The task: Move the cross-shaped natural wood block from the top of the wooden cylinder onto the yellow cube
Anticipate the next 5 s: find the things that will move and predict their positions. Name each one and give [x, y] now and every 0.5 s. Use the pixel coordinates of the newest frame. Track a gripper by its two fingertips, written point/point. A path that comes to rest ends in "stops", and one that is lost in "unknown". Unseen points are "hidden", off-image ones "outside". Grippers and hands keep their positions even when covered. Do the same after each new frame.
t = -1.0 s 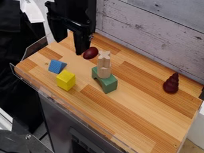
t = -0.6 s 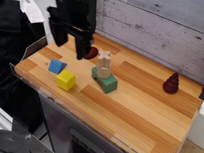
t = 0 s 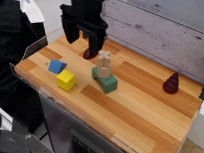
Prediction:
cross-shaped wooden block: [104, 59] [104, 59] [104, 59] [104, 59] [104, 59] [104, 59] [104, 59] [104, 59] [95, 53] [80, 49] [60, 55]
black robot gripper: [73, 42]/[93, 57] [80, 42]/[103, 53] [87, 46]/[113, 55] [91, 47]/[119, 54] [92, 52]/[120, 57] [93, 55]/[120, 59] [94, 58]/[118, 62] [96, 62]/[112, 63] [88, 54]/[103, 56] [73, 48]/[88, 51] [54, 55]/[68, 60]

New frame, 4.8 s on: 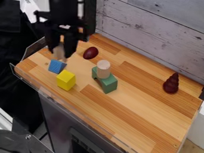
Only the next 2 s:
cross-shaped wooden block: [60, 52] [61, 60] [60, 65] [61, 70] [62, 72]
black robot gripper: [54, 53]/[68, 57] [54, 60]/[67, 64] [54, 65]/[67, 70] [54, 70]/[67, 74] [55, 72]/[69, 76]

